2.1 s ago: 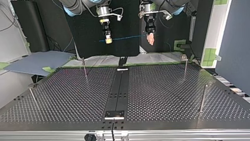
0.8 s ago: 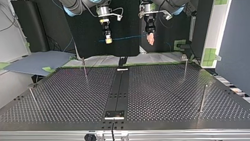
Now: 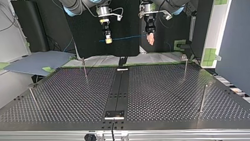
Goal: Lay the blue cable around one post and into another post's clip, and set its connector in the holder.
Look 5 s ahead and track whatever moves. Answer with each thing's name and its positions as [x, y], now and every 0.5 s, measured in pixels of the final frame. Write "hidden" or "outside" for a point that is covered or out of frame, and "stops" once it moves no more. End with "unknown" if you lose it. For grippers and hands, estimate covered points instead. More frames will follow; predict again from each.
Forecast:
blue cable: [134, 37] [134, 37] [134, 36] [134, 35] [133, 33] [133, 33] [131, 40] [129, 51] [137, 57] [145, 64] [153, 69]
robot's left gripper: [150, 38] [150, 38] [150, 38] [150, 38] [146, 33] [146, 33] [147, 42] [152, 53] [160, 61] [184, 72] [197, 79]
robot's right gripper: [109, 41] [109, 41] [109, 40] [109, 39] [109, 39] [109, 39] [105, 44] [99, 53] [96, 59] [98, 64] [107, 65]

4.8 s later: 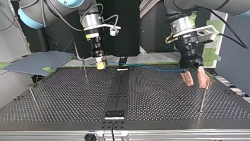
blue cable: [150, 67] [158, 72] [166, 77] [175, 81] [181, 85] [177, 86] [169, 85] [163, 84] [157, 82] [154, 77] [153, 67]
robot's left gripper: [194, 77] [201, 80] [215, 93] [238, 100] [238, 101] [226, 102] [214, 97] [213, 96] stops
robot's right gripper: [102, 64] [116, 68] [124, 72] [131, 75] [135, 79] [133, 79] [120, 75] [106, 71] [93, 66] [90, 57] [86, 46]

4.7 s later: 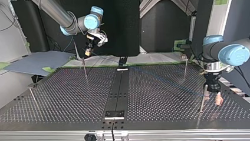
blue cable: [153, 74] [153, 63] [152, 51] [147, 59] [144, 62] [144, 59] [144, 59] [145, 60] [146, 60] stops
robot's left gripper: [212, 96] [211, 96] [211, 97] [211, 97] [210, 97] [210, 97] [209, 97] [208, 98] [205, 96] [208, 92] [208, 88]
robot's right gripper: [89, 52] [84, 42] [78, 37] [68, 42] [60, 43] [64, 47] [64, 50] [68, 50] stops

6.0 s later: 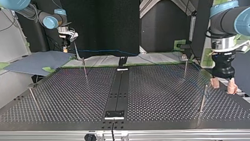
robot's left gripper: [223, 83] [223, 91] [223, 94] [214, 84] [213, 81] [219, 83] [220, 82] [220, 83] [218, 83] [194, 77] [166, 70]

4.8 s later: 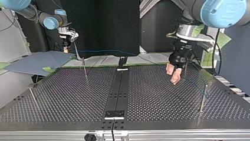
robot's left gripper: [174, 71] [158, 70] [144, 67] [128, 59] [117, 42] [101, 36] [88, 25] [93, 36] [95, 38] [96, 41] [99, 43]

